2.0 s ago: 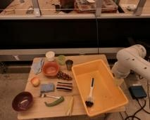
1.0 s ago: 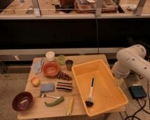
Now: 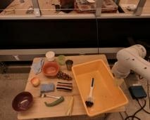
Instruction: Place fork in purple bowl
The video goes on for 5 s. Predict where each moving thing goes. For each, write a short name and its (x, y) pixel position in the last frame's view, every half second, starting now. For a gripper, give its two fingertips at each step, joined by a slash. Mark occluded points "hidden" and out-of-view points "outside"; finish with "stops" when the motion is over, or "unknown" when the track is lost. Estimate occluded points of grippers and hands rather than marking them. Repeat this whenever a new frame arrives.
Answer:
robot's right gripper: (115, 85)/(111, 71) (112, 84)/(109, 70) (101, 84)/(97, 70) (101, 84)/(97, 70) (97, 84)/(92, 70) (77, 85)/(73, 71) (59, 87)/(56, 72) (56, 87)/(53, 73) (54, 90)/(52, 76) (51, 94)/(51, 80) (50, 94)/(50, 81)

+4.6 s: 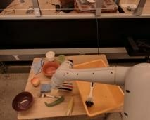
metal fork: (50, 96) (50, 96) (50, 96) (50, 96) (50, 96) (50, 96) (50, 96) (50, 96) (50, 97) (50, 97) (48, 93)
robot's right gripper: (51, 94)/(51, 81) (50, 94)/(49, 82) (49, 96)/(48, 84) (47, 96)/(47, 88) (47, 96)/(47, 90) (47, 100)/(47, 89) (47, 100)/(47, 89) (47, 100)/(47, 90) (47, 98)/(47, 91) (47, 97)/(47, 93) (48, 92)/(48, 89)

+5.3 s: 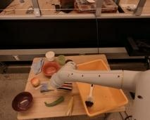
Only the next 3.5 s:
metal fork: (48, 89) (37, 85) (24, 89) (22, 95) (23, 99) (23, 97) (23, 98) (30, 96)
robot's right gripper: (48, 87)/(48, 84) (38, 84)/(37, 80) (23, 87)/(22, 84) (24, 95)/(23, 91) (24, 99)/(22, 95) (23, 98)/(21, 94) (24, 103)/(18, 91) (26, 105)/(19, 89)

